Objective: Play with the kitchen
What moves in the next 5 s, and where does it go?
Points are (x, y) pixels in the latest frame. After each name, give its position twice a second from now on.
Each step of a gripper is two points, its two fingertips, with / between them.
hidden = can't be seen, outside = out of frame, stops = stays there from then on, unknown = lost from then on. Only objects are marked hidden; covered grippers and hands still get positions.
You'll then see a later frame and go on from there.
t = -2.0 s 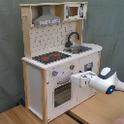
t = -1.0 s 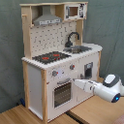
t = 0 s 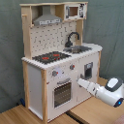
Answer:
white toy oven door with window and grey handle: (62, 95) (62, 95) (62, 95) (62, 95) (62, 95) (62, 95) (62, 95) (62, 95) (62, 95) (63, 95) (66, 98)
gripper: (77, 80)/(82, 83) (77, 78)/(81, 83) (78, 78)/(81, 84) (77, 78)/(80, 85) (77, 78)/(78, 86) (75, 78)/(75, 86) (72, 79)/(72, 88) (67, 78)/(67, 87) (66, 77)/(65, 85) (67, 81)/(67, 81) (70, 83)/(70, 83)

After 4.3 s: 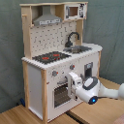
white toy oven door with window and grey handle: (62, 95) (65, 97) (67, 99) (68, 100) stops
gripper: (66, 81)/(66, 81) (69, 82)/(69, 82) (71, 85)/(71, 85) (71, 84)/(71, 89) (70, 83)/(69, 93) (68, 82)/(68, 92) (67, 79)/(68, 88) (66, 76)/(68, 84) (66, 73)/(68, 81) (65, 70)/(69, 77) (65, 66)/(70, 73)

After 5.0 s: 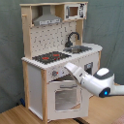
gripper: (65, 66)/(70, 73) (65, 61)/(71, 68) (65, 56)/(72, 63) (66, 52)/(74, 59) (68, 49)/(76, 55) (70, 47)/(78, 53) (71, 49)/(80, 54) (71, 53)/(81, 57) (71, 57)/(81, 60) (71, 62)/(82, 64) (72, 67)/(83, 67)

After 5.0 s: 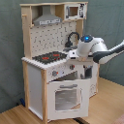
gripper: (72, 67)/(83, 67) (73, 71)/(84, 71) (74, 75)/(84, 73) (74, 76)/(83, 74) (78, 75)/(78, 75) (77, 77)/(77, 77) (77, 79)/(77, 79) (78, 82)/(78, 82) (79, 84)/(79, 84) (80, 86)/(80, 86) (80, 88)/(80, 88)

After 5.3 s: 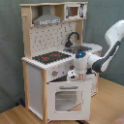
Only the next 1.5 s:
white toy oven door with window and grey handle: (69, 101) (69, 102) (70, 104) (70, 104)
gripper: (80, 88)/(80, 88) (81, 90)/(81, 90) (83, 91)/(83, 91) (86, 90)/(86, 90)

